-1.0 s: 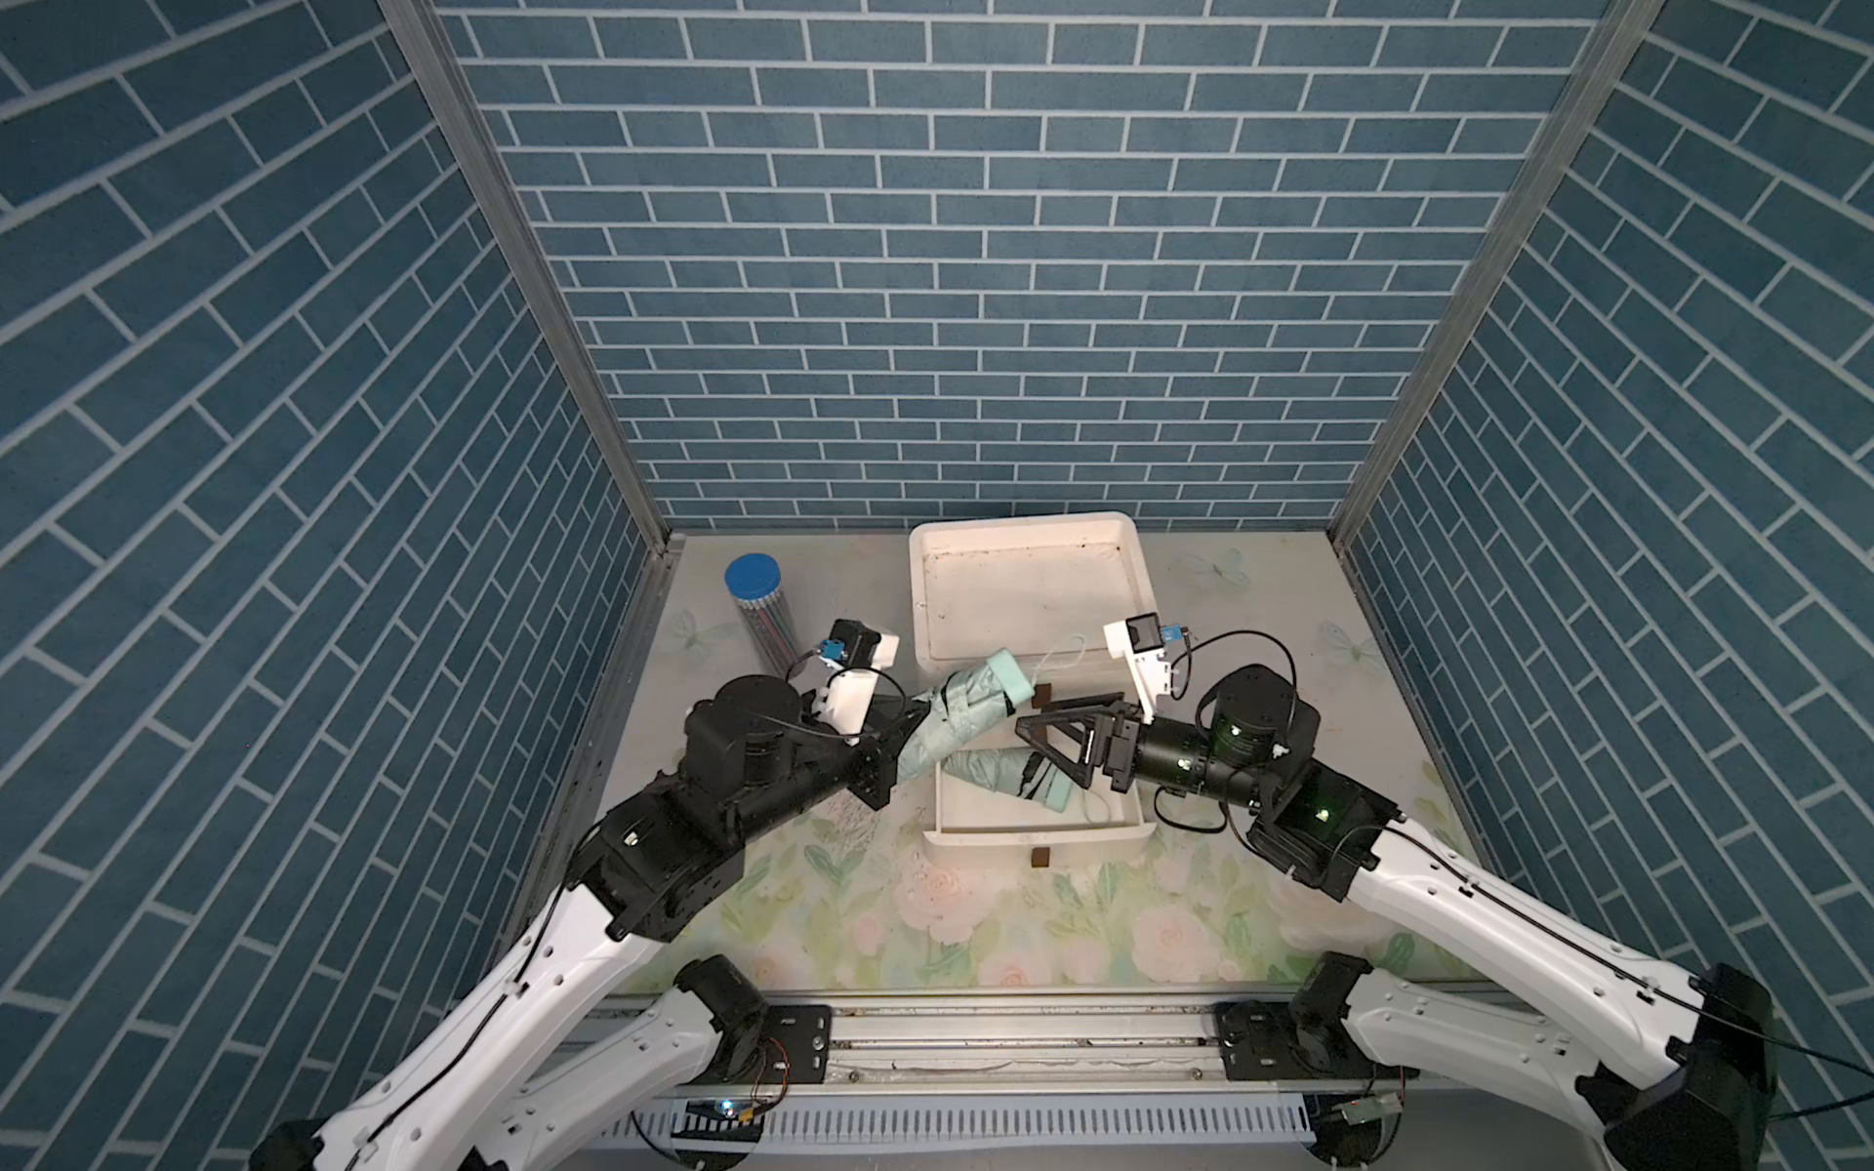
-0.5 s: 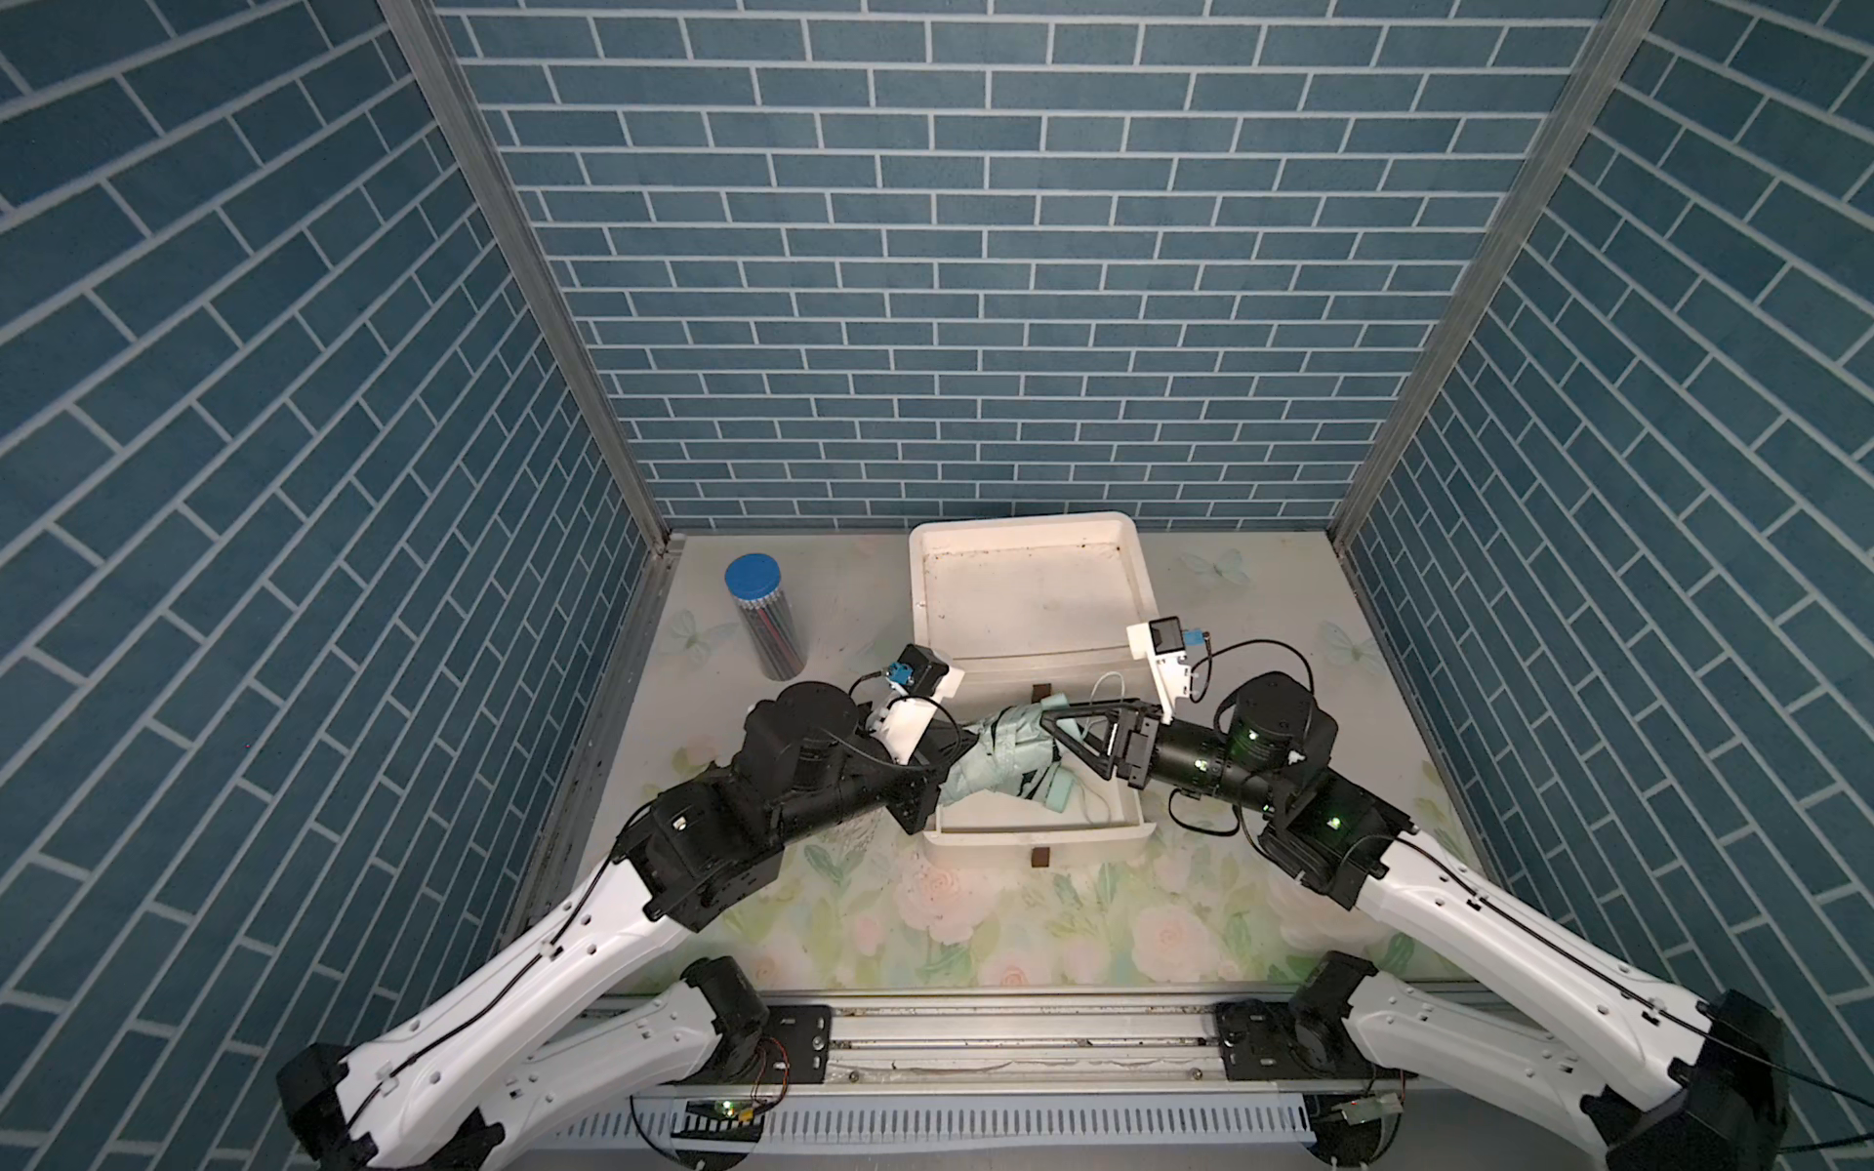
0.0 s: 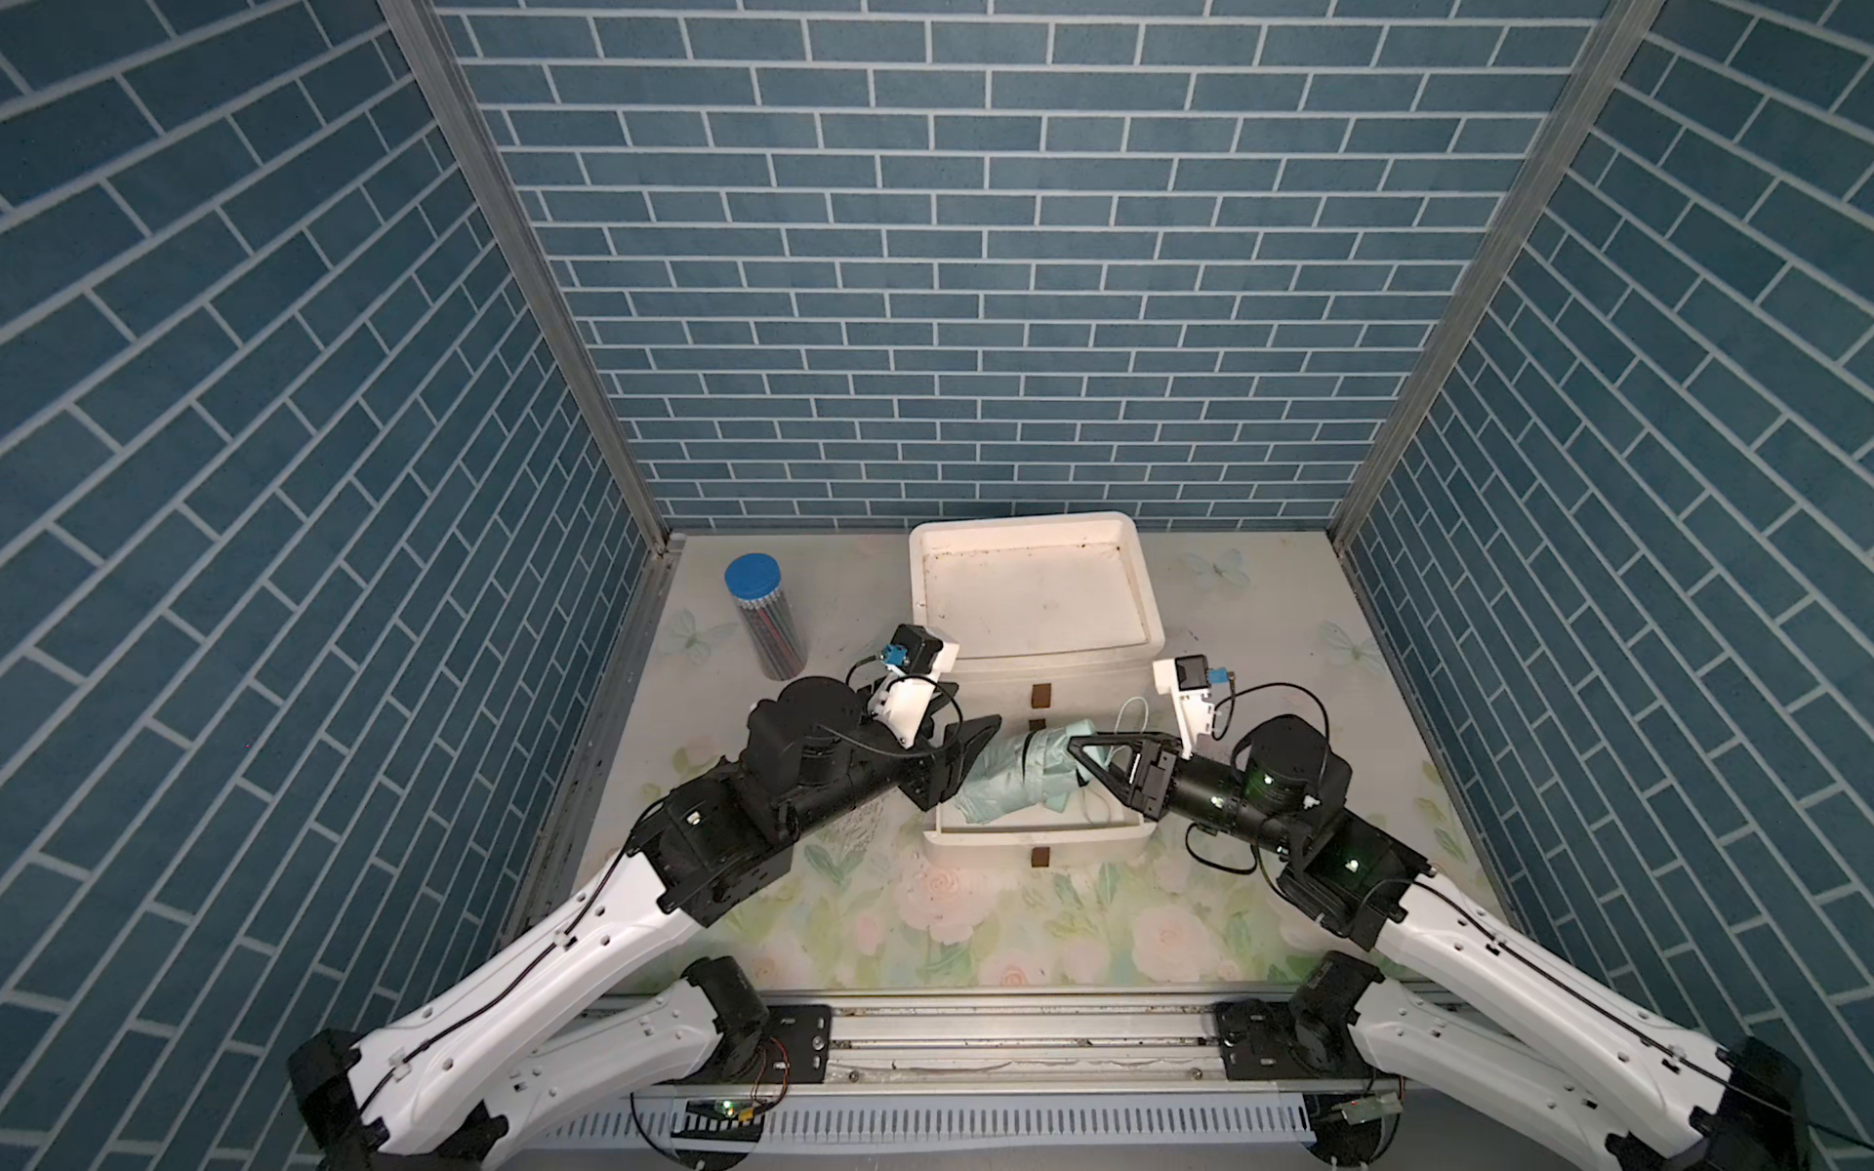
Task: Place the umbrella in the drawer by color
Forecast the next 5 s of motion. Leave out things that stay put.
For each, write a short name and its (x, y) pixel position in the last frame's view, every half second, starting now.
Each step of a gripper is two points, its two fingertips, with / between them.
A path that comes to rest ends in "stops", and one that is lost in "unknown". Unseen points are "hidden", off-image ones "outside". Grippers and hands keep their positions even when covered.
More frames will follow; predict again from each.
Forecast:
white drawer with brown handle: (1037, 793) (1037, 793) (1037, 793) (1037, 793) (1037, 793) (1037, 793) (1035, 790) (1032, 781) (1028, 772) (1030, 750) (1031, 730)
left black gripper: (1001, 717)/(963, 776) (962, 672)/(946, 734) (945, 664)/(936, 723) (947, 667)/(940, 723) (947, 651)/(946, 707) (953, 622)/(958, 676) stops
right black gripper: (1069, 744)/(1095, 738) (1078, 777)/(1104, 779) (1069, 787)/(1101, 787) (1065, 784)/(1100, 784) (1061, 780)/(1100, 780) (1045, 819)/(1085, 817) (1020, 869)/(1058, 864) (1022, 855)/(1059, 849) (1024, 840)/(1060, 834) (1027, 810)/(1062, 804) (1026, 782)/(1063, 776)

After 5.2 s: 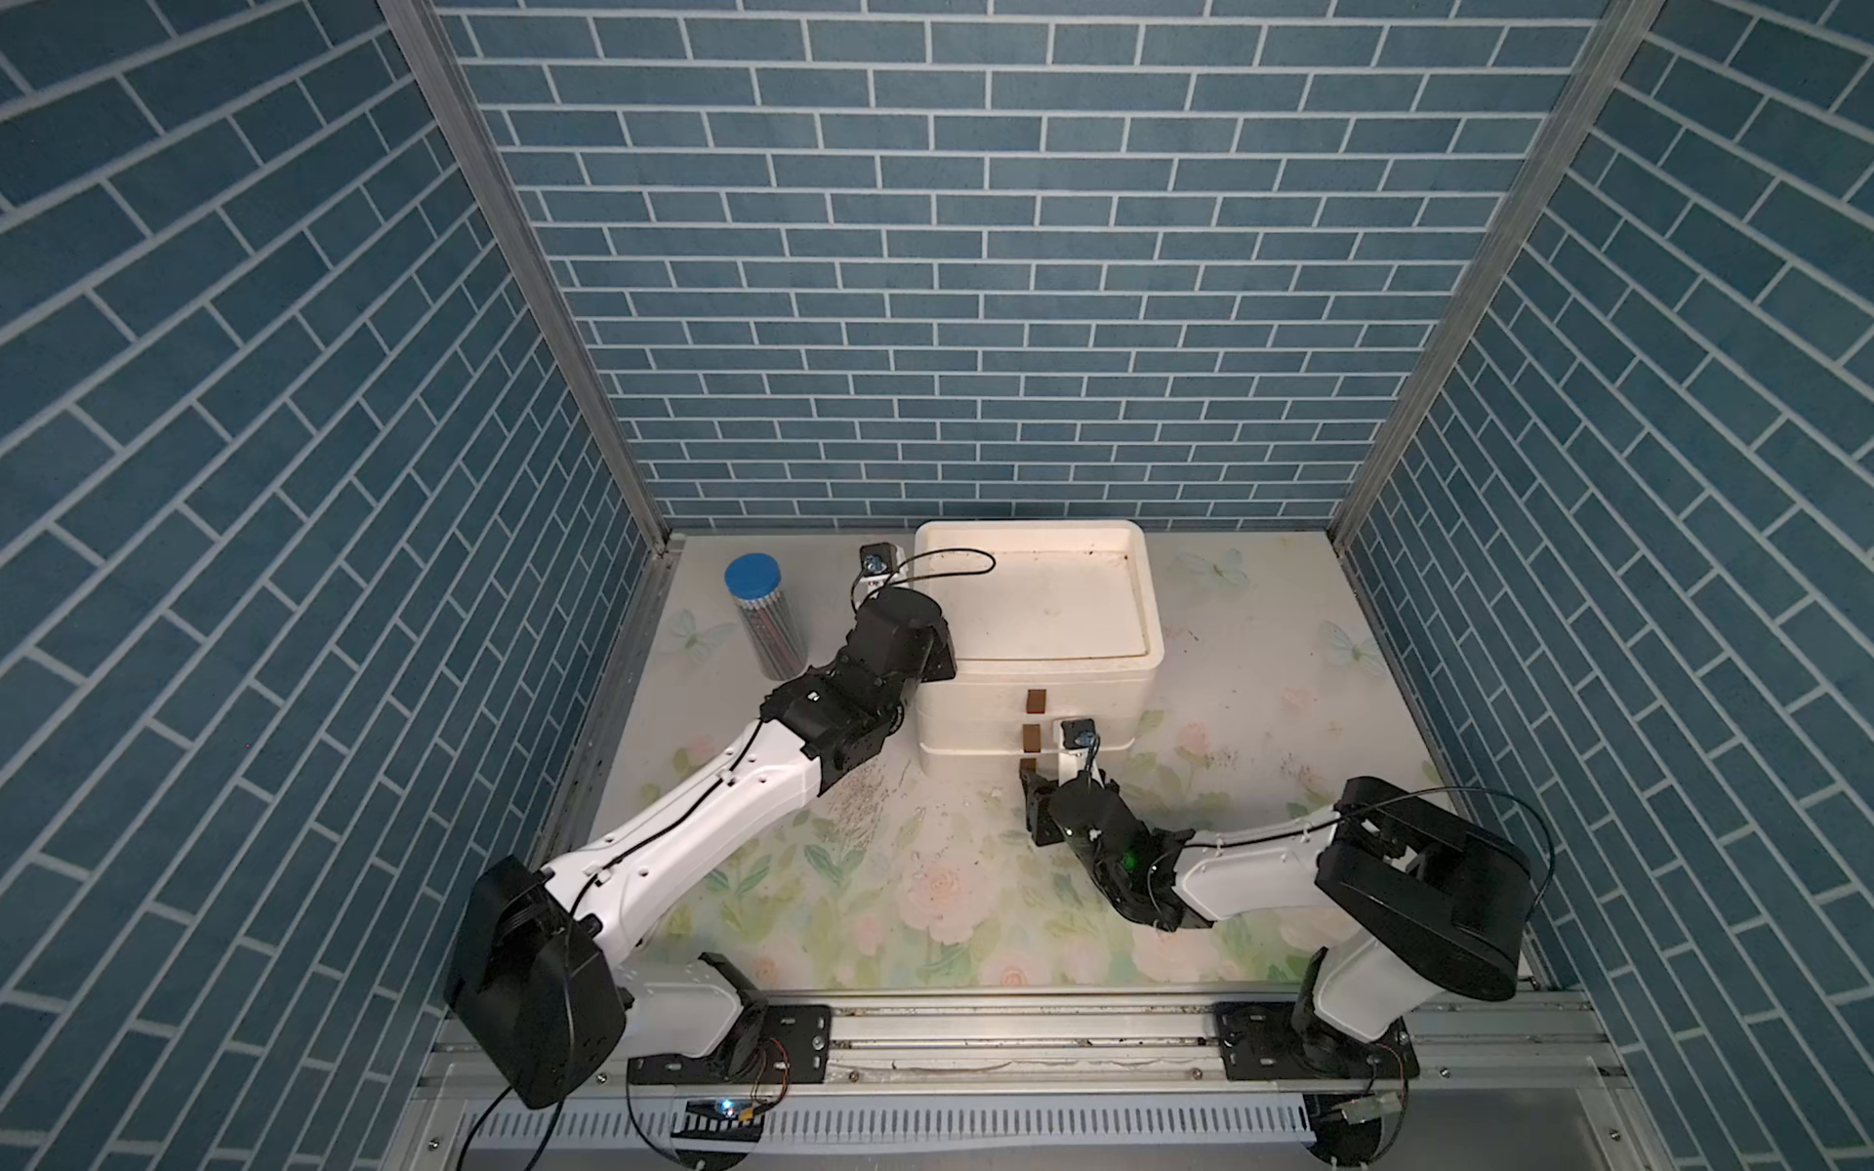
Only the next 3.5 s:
left black gripper: (946, 621)/(952, 670) (946, 624)/(952, 673) (956, 613)/(962, 667) (937, 577)/(949, 635) (674, 656)/(732, 635) (685, 682)/(760, 664) (695, 701)/(783, 687) (700, 697)/(788, 685)
right black gripper: (1025, 773)/(1063, 767) (1034, 776)/(1072, 770) (1081, 750)/(1126, 758) (1165, 720)/(1223, 744) (1297, 726)/(1388, 776) (1268, 702)/(1357, 732) (1243, 682)/(1331, 696) (1239, 679)/(1326, 694)

